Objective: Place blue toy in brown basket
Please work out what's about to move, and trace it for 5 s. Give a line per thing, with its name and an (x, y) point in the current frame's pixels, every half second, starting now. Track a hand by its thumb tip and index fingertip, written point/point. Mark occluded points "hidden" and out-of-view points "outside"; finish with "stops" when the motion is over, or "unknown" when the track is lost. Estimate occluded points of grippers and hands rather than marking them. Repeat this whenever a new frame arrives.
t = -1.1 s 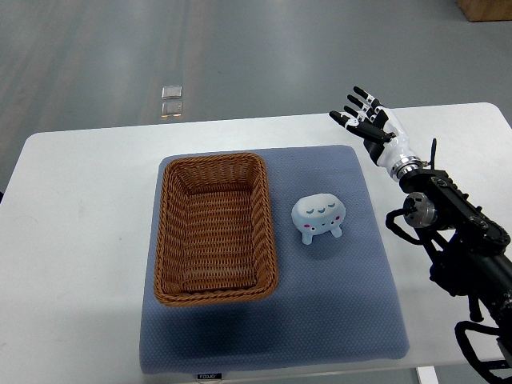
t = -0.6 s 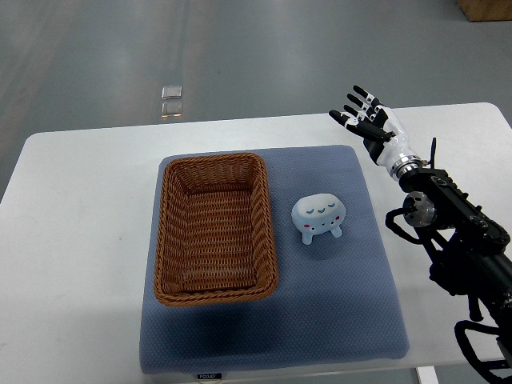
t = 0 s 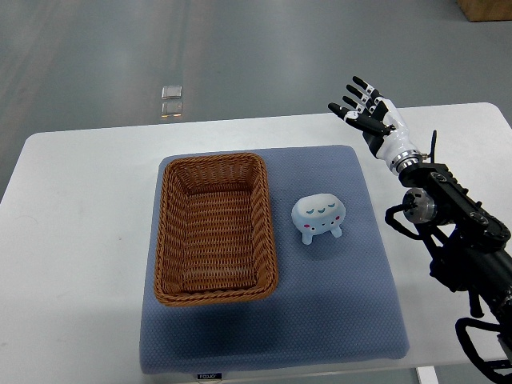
light blue plush toy: (318, 217) (318, 217) (318, 217) (318, 217) (318, 217) (318, 217) (318, 217) (318, 197) (294, 172) (244, 174) (214, 199)
five-fingered robot hand: (329, 106)/(354, 78) (325, 106)/(348, 73) (322, 121)/(338, 79) (319, 153)/(314, 104) (321, 193)/(291, 142) (329, 216)/(291, 171) (328, 229)/(292, 189) (322, 208)/(300, 172) (295, 177)/(281, 141) (246, 180)/(224, 145) (217, 203)/(190, 173)

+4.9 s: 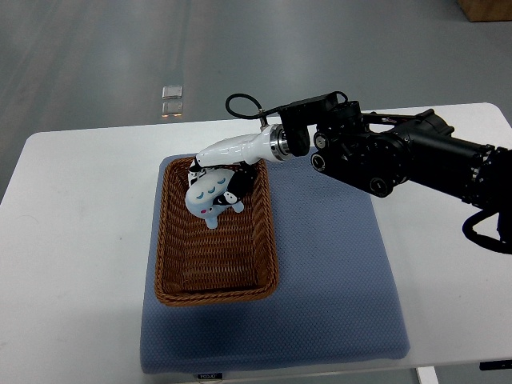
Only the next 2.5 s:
light blue plush toy: (213, 198) (219, 205) (216, 210) stops
five-fingered robot hand: (214, 202)/(190, 170) (230, 209)/(188, 184) (231, 188)/(186, 147) (275, 127)/(270, 77) (311, 110)/(329, 71) (320, 122)/(341, 90)

